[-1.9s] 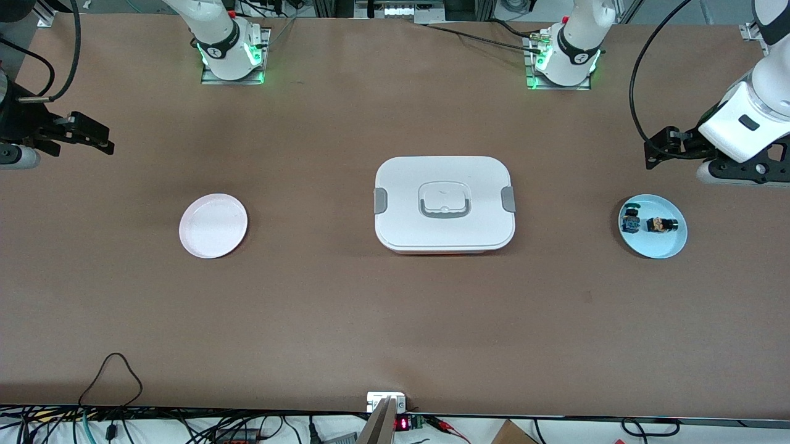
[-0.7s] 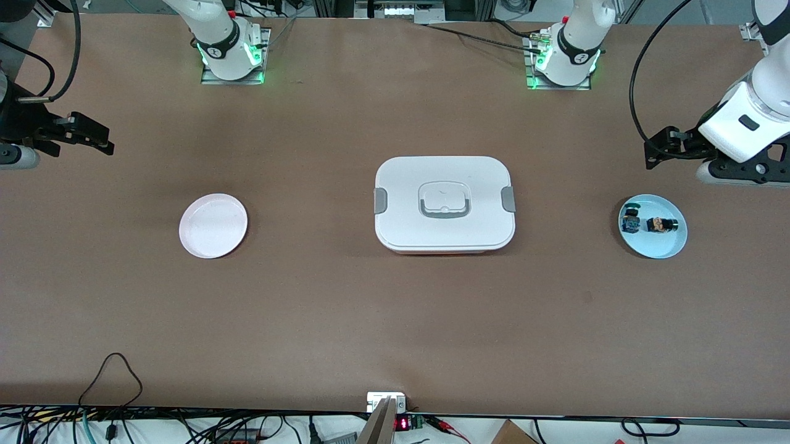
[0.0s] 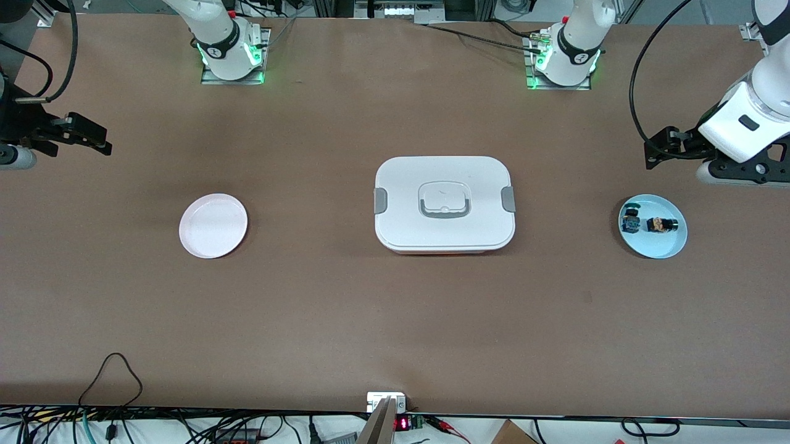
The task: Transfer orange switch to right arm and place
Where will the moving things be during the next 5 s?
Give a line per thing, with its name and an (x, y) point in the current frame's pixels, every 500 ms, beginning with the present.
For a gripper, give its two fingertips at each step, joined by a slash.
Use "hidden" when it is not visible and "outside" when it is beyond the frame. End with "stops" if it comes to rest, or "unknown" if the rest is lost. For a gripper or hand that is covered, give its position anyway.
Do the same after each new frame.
robot's left gripper: (649, 165)/(701, 168) (648, 163)/(701, 166) (647, 166)/(697, 168) (664, 187)/(707, 185) (656, 218)/(692, 218) (658, 231)/(692, 232) (651, 230)/(684, 232) (648, 225)/(680, 226) (644, 226)/(672, 227) (649, 229)/(673, 230) (670, 225)/(696, 231)

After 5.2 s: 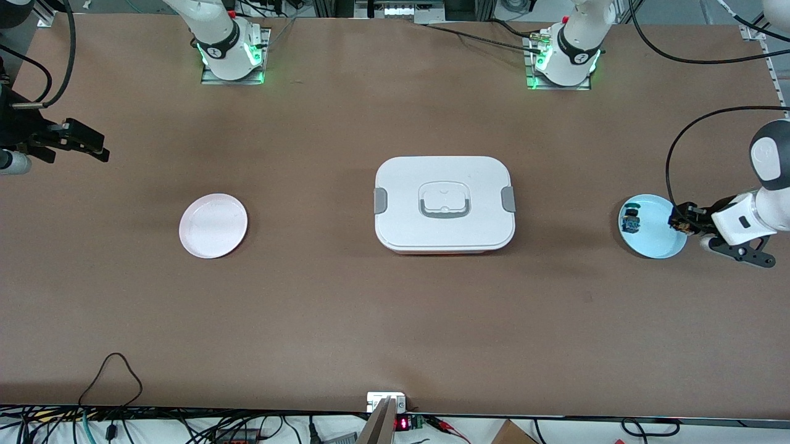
orange and black switch: (680, 220) (609, 199) (529, 178) (456, 164) (383, 151) (352, 143) stops
robot's left gripper: (671, 222)/(698, 230) (607, 195)/(626, 211) (501, 156)/(511, 184) (427, 132)/(428, 170) (363, 133)/(364, 172) (344, 126)/(345, 163) stops
robot's right gripper: (55, 158)/(105, 157) (55, 159)/(104, 159) (104, 166)/(142, 160) (184, 174)/(198, 164) (247, 169)/(241, 165) (295, 160)/(283, 160) (336, 150)/(329, 148) (349, 143)/(343, 139) (349, 140)/(344, 135) (351, 139)/(345, 134) (358, 136)/(355, 131)

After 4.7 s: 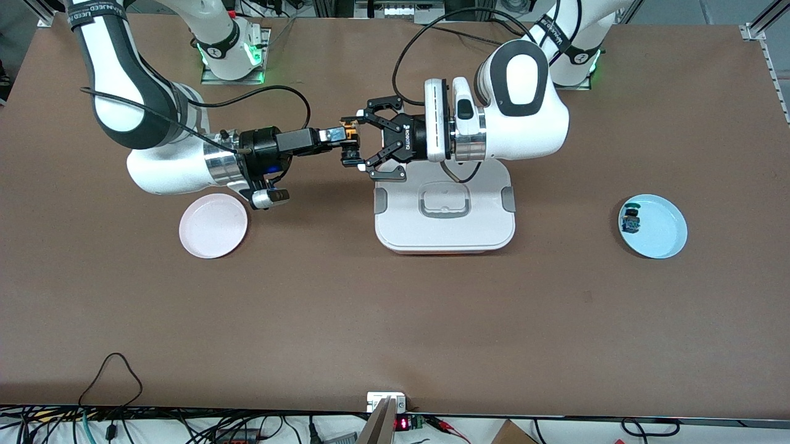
orange and black switch: (349, 141) (349, 141) (349, 142) (339, 149) (316, 163) (281, 175) (235, 184) (199, 199) (198, 212) (203, 214) (208, 215)
robot's left gripper: (342, 124)/(343, 162) (342, 125)/(343, 162) (343, 123)/(344, 163) (351, 118)/(351, 169) (384, 117)/(378, 168) (437, 107)/(428, 159) (450, 110)/(446, 158) (489, 112)/(500, 155) (520, 135)/(553, 162) (560, 162)/(604, 183) (609, 178)/(660, 192)
robot's right gripper: (353, 138)/(348, 133) (359, 135)/(357, 131) (359, 135)/(357, 132) (356, 139)/(354, 135) (327, 159)/(324, 156) (288, 174)/(291, 168) (229, 181)/(238, 170) (187, 207)/(196, 193) (187, 223)/(193, 208) (195, 224)/(200, 211) (199, 228)/(202, 214)

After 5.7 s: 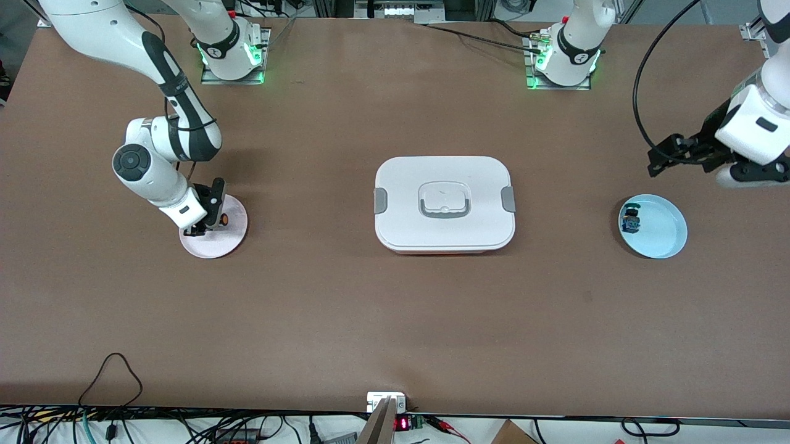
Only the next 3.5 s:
robot's right gripper: (207, 229)/(210, 216) (200, 237)/(207, 210) (166, 242)/(177, 209) (130, 239)/(157, 205) (130, 211)/(166, 192) (100, 178)/(142, 175) (27, 173)/(78, 175) (43, 147)/(91, 149)

